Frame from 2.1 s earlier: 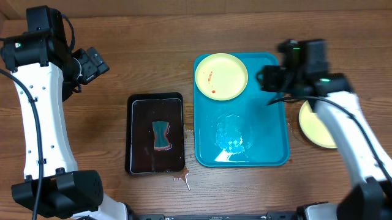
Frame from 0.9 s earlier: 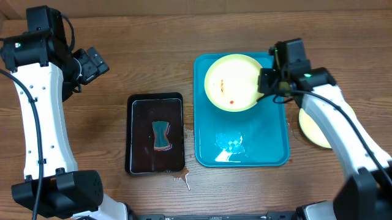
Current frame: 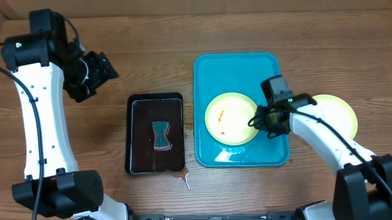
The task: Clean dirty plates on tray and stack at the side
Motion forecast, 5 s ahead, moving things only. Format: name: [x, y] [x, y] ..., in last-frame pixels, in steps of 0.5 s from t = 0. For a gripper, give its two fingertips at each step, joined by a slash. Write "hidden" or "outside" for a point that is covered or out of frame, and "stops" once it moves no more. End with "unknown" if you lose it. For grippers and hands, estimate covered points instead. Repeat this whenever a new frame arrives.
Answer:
green and red sponge: [161, 135] [160, 135] [159, 136] [158, 136] [155, 124] [158, 110] [216, 85] [225, 120] [223, 118] [242, 116] [237, 119]
robot's left gripper: [99, 91]/[119, 76] [146, 117]/[167, 113] [156, 137]/[163, 135] [156, 136]/[156, 136] [154, 120]/[154, 120] [154, 104]/[154, 104] [218, 91]/[218, 91] [223, 116]/[223, 116] [223, 109]/[223, 109] [248, 120]/[249, 120] [230, 134]/[230, 134]
robot's right gripper: [266, 124]/[276, 125] [266, 115]/[277, 115] [264, 117]/[275, 117] [283, 109]/[295, 112] [264, 119]/[275, 119] [265, 118]/[270, 118] [268, 123]/[268, 123] [268, 126]/[268, 126] stops

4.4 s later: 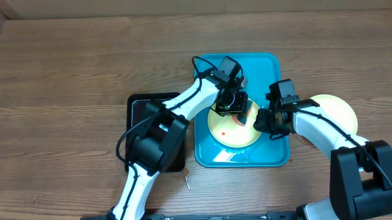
green and red sponge: [243, 115] [239, 118] [234, 121] [232, 124] [232, 123] [219, 124] [238, 121] [226, 130] [210, 134] [192, 136] [173, 137]
robot's left gripper: [247, 115]/[247, 115] [240, 134]/[240, 134] [210, 112]/[210, 112] [242, 122]/[242, 122] [225, 117]/[225, 117] [222, 115]/[222, 115] [247, 123]/[247, 123] [230, 139]/[230, 139] [214, 117]/[214, 117] [165, 107]/[165, 107] [160, 135]/[163, 134]

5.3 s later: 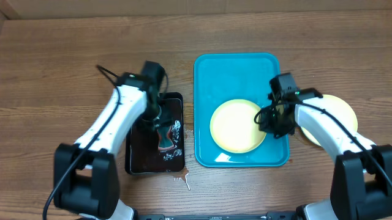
yellow plate with red stains: [238, 126] [207, 105] [167, 116] [163, 112] [162, 111] [161, 113] [160, 114] [160, 115] [161, 114] [163, 104] [163, 100]
robot's left gripper: [155, 130]/[168, 125] [103, 100]/[132, 82] [95, 101]/[124, 82] stops
robot's right gripper: [273, 130]/[273, 130] [241, 101]/[241, 101] [204, 109]/[204, 108] [197, 109]/[197, 109] [196, 107]/[196, 107] [190, 110]/[190, 110] [186, 111]/[187, 111] [187, 111]/[187, 111] [187, 111]/[187, 111] [188, 99]/[188, 99] [186, 97]/[186, 97]

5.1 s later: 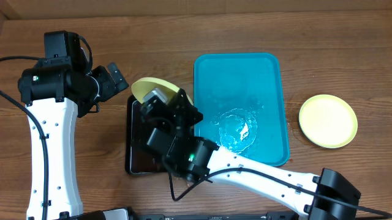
yellow plate with red stains: [163, 99] [218, 106] [272, 113] [327, 120] stops
robot's right gripper: [188, 97]/[188, 97] [234, 78]/[234, 78] [356, 106]/[356, 106] [349, 131]/[358, 143] [325, 94]/[338, 101] [261, 119]/[291, 114] [289, 113]/[331, 100] [292, 133]/[329, 127] [286, 126]/[321, 119] stops

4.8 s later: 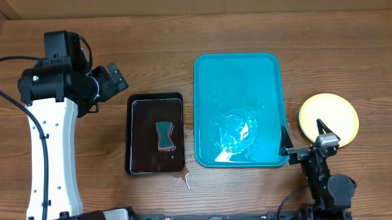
robot's left gripper: [94, 102]/[123, 82] [105, 97]/[138, 83] [84, 96]/[122, 85] [95, 126]/[129, 121] [105, 127]/[135, 123] [109, 132]/[138, 127] stops

